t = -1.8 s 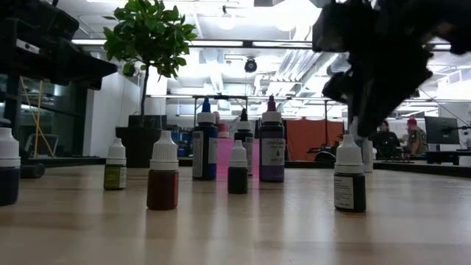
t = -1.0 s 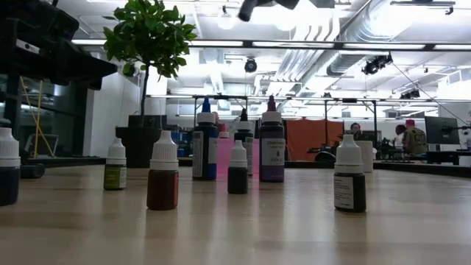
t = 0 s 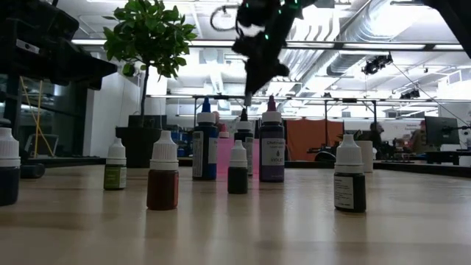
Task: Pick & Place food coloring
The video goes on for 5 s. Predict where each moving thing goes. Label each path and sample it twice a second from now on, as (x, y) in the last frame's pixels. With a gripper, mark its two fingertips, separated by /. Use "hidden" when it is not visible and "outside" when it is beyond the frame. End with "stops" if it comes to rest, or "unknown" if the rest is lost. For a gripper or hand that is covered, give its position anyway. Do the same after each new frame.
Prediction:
robot's right gripper: (246, 95)/(249, 96) (260, 129)/(262, 130) (258, 146)/(260, 147) (254, 147)/(255, 147) (253, 149)/(254, 149) (258, 152)/(259, 153) (259, 152)/(260, 153) (260, 153)/(262, 153) (262, 147)/(265, 147) (260, 115)/(264, 117) (269, 50)/(270, 57)

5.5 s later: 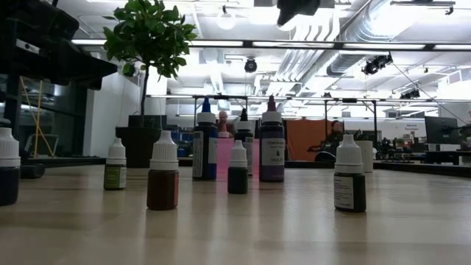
small black dropper bottle with white label: (350, 175) (350, 175) (350, 175) (350, 175) (349, 175) (348, 175) (349, 175) (351, 175) (343, 148) (300, 55) (255, 14)
robot's right gripper: (280, 8)/(280, 22) outside/(323, 16) (357, 32)/(340, 67) (351, 103)/(333, 122) (375, 149)/(356, 164) (344, 158)/(332, 165) (348, 158)/(338, 164) (352, 159)/(346, 163) (344, 141)/(340, 145) (299, 35)/(298, 42) outside

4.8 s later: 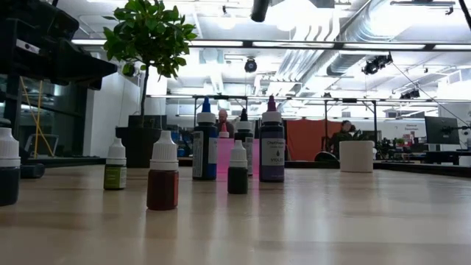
small black dropper bottle with white label: (261, 4) (243, 33) (253, 71) (251, 113) hidden hidden hidden hidden hidden hidden hidden
robot's right gripper: outside (244, 27)/(246, 29) (253, 69)/(255, 70) (249, 109)/(251, 110) (248, 126)/(249, 126) (254, 146)/(255, 147) (249, 145)/(250, 146) (253, 150)/(255, 150) (255, 155)/(259, 156) (252, 154)/(260, 155) (251, 116)/(260, 120)

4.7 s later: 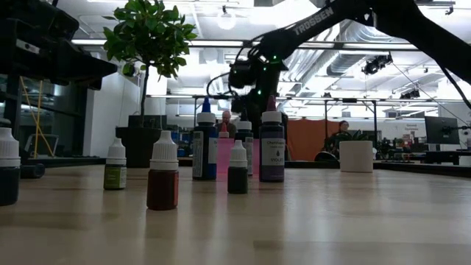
small dark green dropper bottle: (238, 168) (238, 168) (238, 168) (238, 168) (238, 168) (238, 168) (238, 168) (238, 168) (238, 169) (240, 165) (237, 131)
robot's right gripper: (251, 146)/(261, 147) (250, 89)/(259, 94) (240, 44)/(245, 55) (221, 33)/(226, 50) (239, 37)/(234, 58) (251, 105)/(246, 118) (248, 149)/(246, 158) (238, 150)/(237, 155) (232, 156)/(231, 159) (237, 158)/(236, 159) (236, 126)/(236, 129)

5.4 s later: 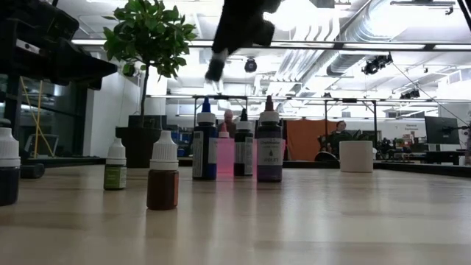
small dark green dropper bottle: (218, 61) (217, 38) (252, 92) hidden hidden hidden hidden hidden hidden hidden hidden
robot's right gripper: (215, 52)/(217, 56) (216, 33)/(219, 35) (249, 89)/(251, 89) (243, 110)/(244, 111) (246, 138)/(247, 138) (243, 142)/(245, 142) (243, 145)/(245, 146) (248, 151)/(250, 151) (246, 152)/(249, 152) (247, 152)/(251, 152) (241, 146)/(250, 147)

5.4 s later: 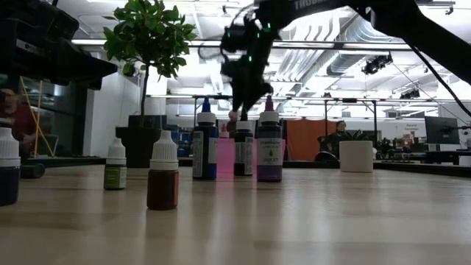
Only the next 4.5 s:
small red dropper bottle: (163, 172) (163, 172) (163, 172) (163, 172) (163, 172) (163, 172) (163, 172) (157, 164) (142, 108) (132, 68)
robot's right gripper: (234, 112)/(242, 114) (229, 64)/(236, 71) (224, 5)/(225, 25) (205, 32)/(204, 57) (175, 115)/(173, 124) (158, 140)/(161, 141) (160, 153)/(162, 152) (157, 146)/(158, 146) (124, 87)/(127, 91) (151, 35)/(153, 39)

